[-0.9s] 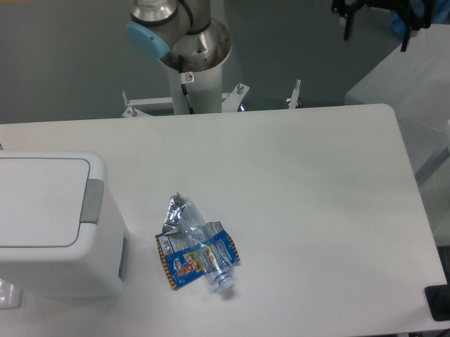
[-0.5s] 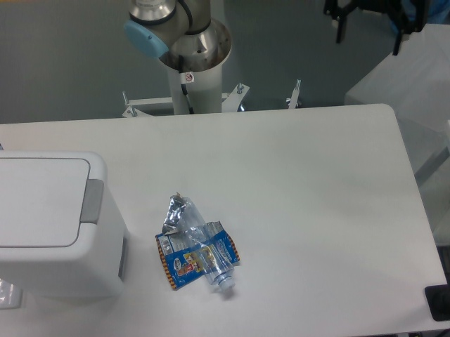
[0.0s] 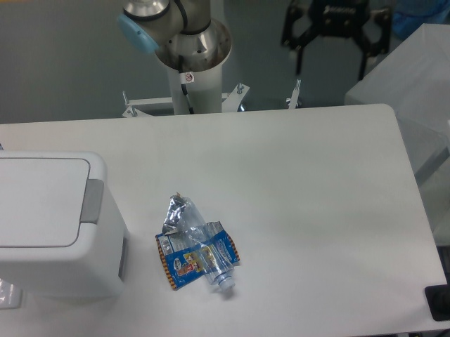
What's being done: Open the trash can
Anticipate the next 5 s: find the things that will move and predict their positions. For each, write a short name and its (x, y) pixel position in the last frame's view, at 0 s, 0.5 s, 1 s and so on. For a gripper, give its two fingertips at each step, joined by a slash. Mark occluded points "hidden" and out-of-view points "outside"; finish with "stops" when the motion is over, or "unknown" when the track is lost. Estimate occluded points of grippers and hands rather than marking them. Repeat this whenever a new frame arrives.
gripper: (358, 74)/(301, 68) (307, 125)/(248, 128) (243, 166)/(187, 173) (204, 190)/(148, 195) (178, 204)/(121, 208) (164, 208)/(108, 211) (161, 210)/(105, 213) (157, 210)/(101, 212) (153, 212)/(97, 214) stops

